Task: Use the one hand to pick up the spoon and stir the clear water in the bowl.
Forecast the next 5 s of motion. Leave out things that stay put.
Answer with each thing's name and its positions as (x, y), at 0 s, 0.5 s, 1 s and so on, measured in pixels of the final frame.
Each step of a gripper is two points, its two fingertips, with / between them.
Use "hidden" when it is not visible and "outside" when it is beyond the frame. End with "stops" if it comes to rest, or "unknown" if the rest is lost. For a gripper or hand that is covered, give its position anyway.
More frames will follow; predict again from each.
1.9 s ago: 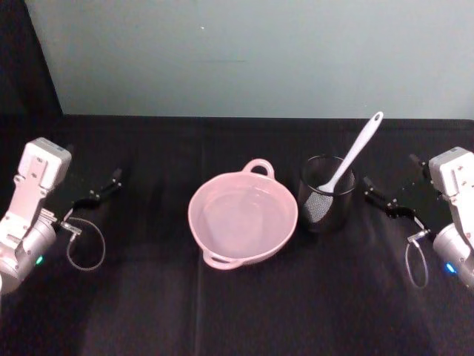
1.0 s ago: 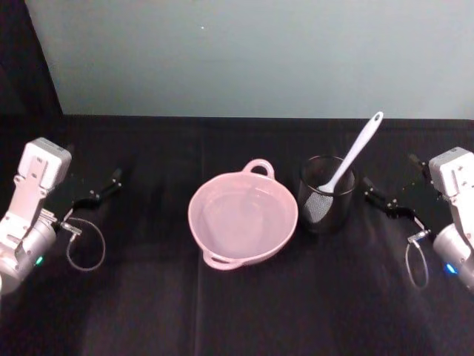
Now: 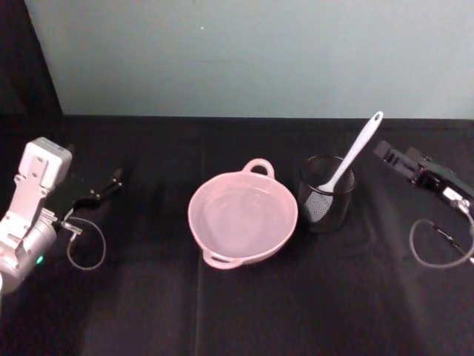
white silicone spatula spoon: (344, 167) (344, 167) (344, 167) (343, 167) (342, 166) (340, 165) (347, 154) (352, 110) (303, 134) (254, 158) (227, 191)
robot's right gripper: (378, 149)/(408, 153) (353, 143)/(379, 151) (341, 136)/(368, 142) (343, 136)/(365, 141) (349, 138)/(360, 140) (354, 140)/(358, 141) (359, 125)/(363, 124) (358, 79)/(362, 76) (290, 80)/(294, 75) (254, 135)/(257, 130) (226, 171)/(229, 166)

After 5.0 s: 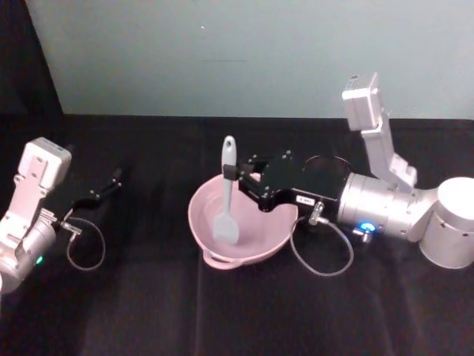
white silicone spatula spoon: (227, 191) (213, 179) (245, 174) (243, 189) (220, 195) (236, 169) (255, 173) (239, 194) (225, 182) (249, 161) (261, 178)
robot's right gripper: (226, 171)/(229, 166) (209, 162)/(213, 157) (244, 147)/(248, 143) (249, 176)/(253, 171) (210, 182)/(214, 177) (226, 146)/(231, 142) (266, 153)/(271, 149) (245, 177)/(249, 173) (219, 170)/(223, 165) (247, 137)/(252, 133) (271, 159)/(275, 154)

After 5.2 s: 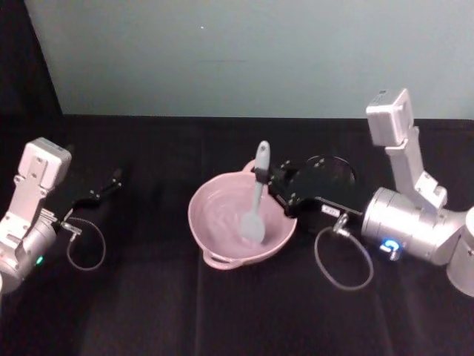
white silicone spatula spoon: (258, 193) (220, 188) (253, 162) (255, 182) (226, 187) (228, 188) (240, 189) (236, 185) (222, 173) (244, 159) (230, 168)
robot's right gripper: (258, 175)/(262, 170) (219, 170)/(223, 165) (250, 140)/(254, 136) (262, 161)/(267, 156) (219, 178)/(223, 173) (238, 142)/(243, 138) (266, 151)/(270, 147) (228, 180)/(232, 175) (218, 153)/(223, 148) (255, 138)/(259, 135) (247, 169)/(252, 164)

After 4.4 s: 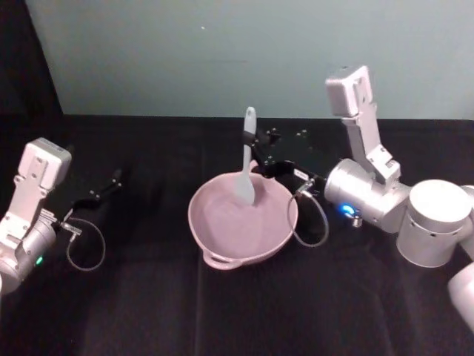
white silicone spatula spoon: (247, 157) (233, 166) (218, 175) (235, 170) (244, 179) (241, 189) (244, 188) (247, 188) (249, 187) (251, 186) (245, 186)
robot's right gripper: (244, 138)/(249, 134) (259, 158)/(264, 154) (208, 177)/(213, 172) (236, 145)/(241, 141) (251, 161)/(256, 156) (220, 170)/(224, 166) (244, 142)/(249, 138) (244, 172)/(248, 168) (218, 158)/(223, 154) (258, 142)/(263, 138) (239, 178)/(243, 173)

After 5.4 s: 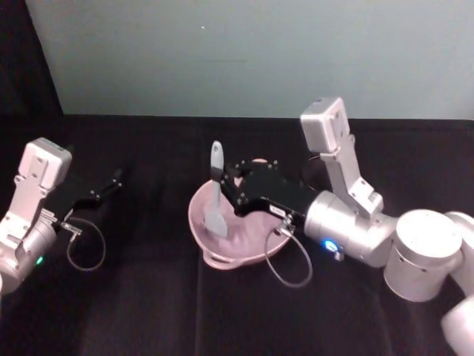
white silicone spatula spoon: (216, 191) (244, 165) (258, 180) (230, 186) (238, 177) (264, 160) (284, 144) (318, 121) (359, 118) (357, 133) (352, 151)
robot's right gripper: (213, 171)/(218, 167) (242, 147)/(247, 143) (257, 165)/(262, 161) (219, 181)/(223, 176) (238, 151)/(243, 147) (263, 152)/(268, 148) (292, 123)/(297, 120) (340, 90)/(344, 90) (398, 86)/(403, 86) (381, 104)/(385, 105) (369, 124)/(373, 124)

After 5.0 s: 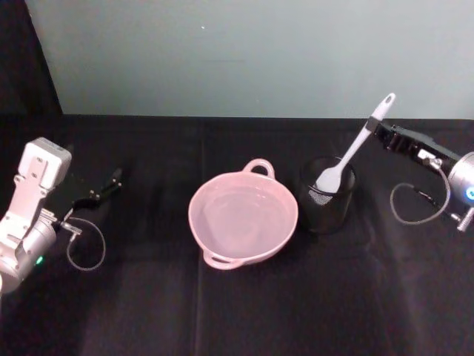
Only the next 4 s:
white silicone spatula spoon: (352, 151) (346, 163) (344, 169) stops
robot's right gripper: (369, 124)/(373, 124) (362, 138)/(366, 139) (359, 144)/(363, 145) (355, 142)/(364, 143) (346, 141)/(370, 144) (347, 153)/(385, 143) (402, 156)/(449, 143) (439, 159)/outside (431, 164)/outside

